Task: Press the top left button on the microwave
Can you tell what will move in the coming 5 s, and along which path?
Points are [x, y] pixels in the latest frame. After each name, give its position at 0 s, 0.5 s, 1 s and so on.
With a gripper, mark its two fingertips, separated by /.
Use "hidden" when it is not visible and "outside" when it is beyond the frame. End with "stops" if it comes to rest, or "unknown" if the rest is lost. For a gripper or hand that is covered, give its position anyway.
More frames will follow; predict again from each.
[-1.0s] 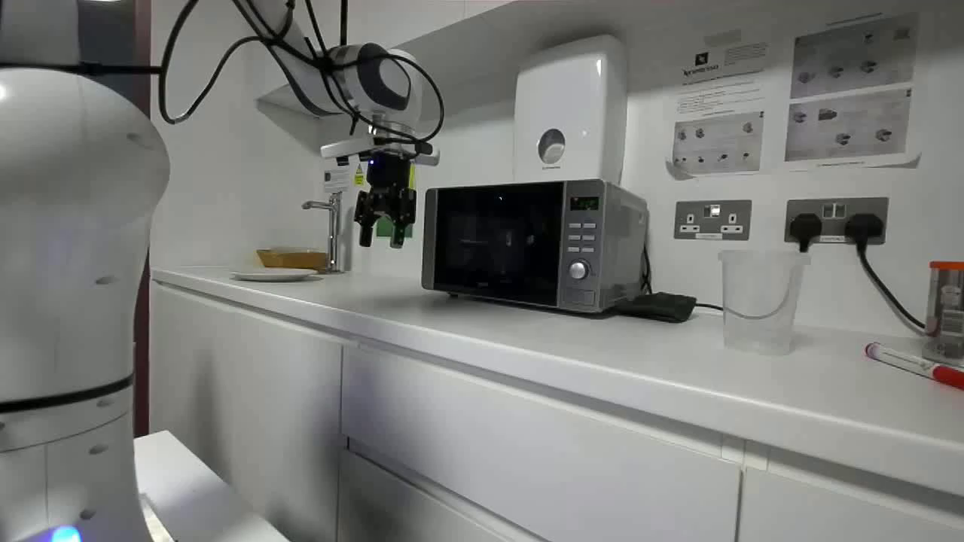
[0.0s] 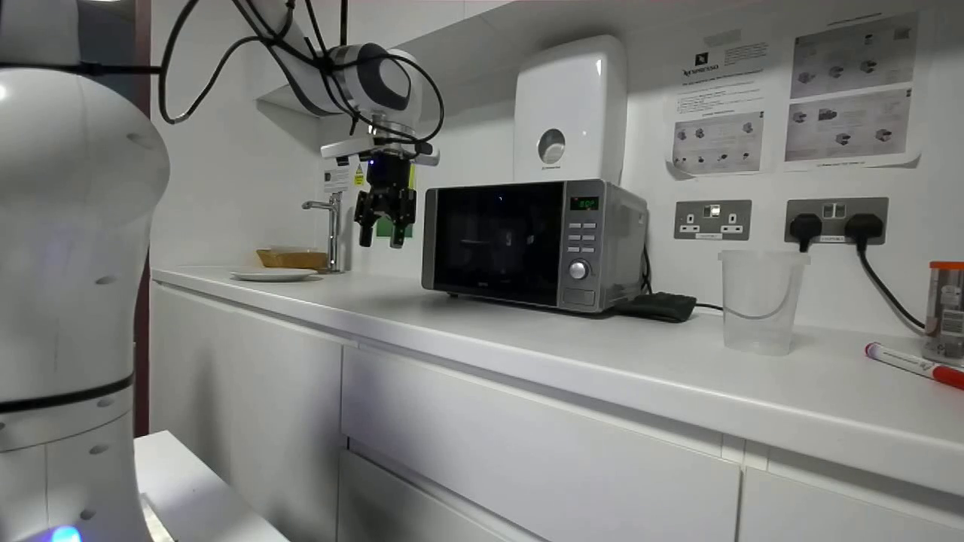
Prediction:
gripper: [397, 249]/[367, 248] [403, 248]/[372, 249] [470, 231]/[431, 251] [538, 206]/[510, 237] [533, 218]/[525, 227] [539, 218]/[538, 219] [551, 222]/[551, 222] [560, 228]/[559, 228] [572, 227]/[571, 227] [573, 224]/[572, 224] [558, 230]/[558, 231]

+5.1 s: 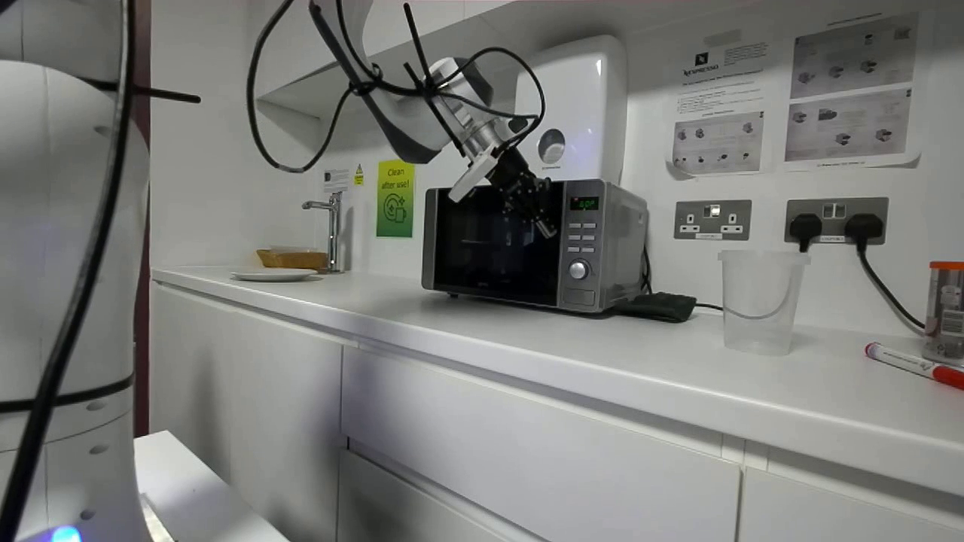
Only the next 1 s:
gripper: [551, 235]/[551, 235] [489, 259]/[489, 259] [457, 244]/[452, 244]

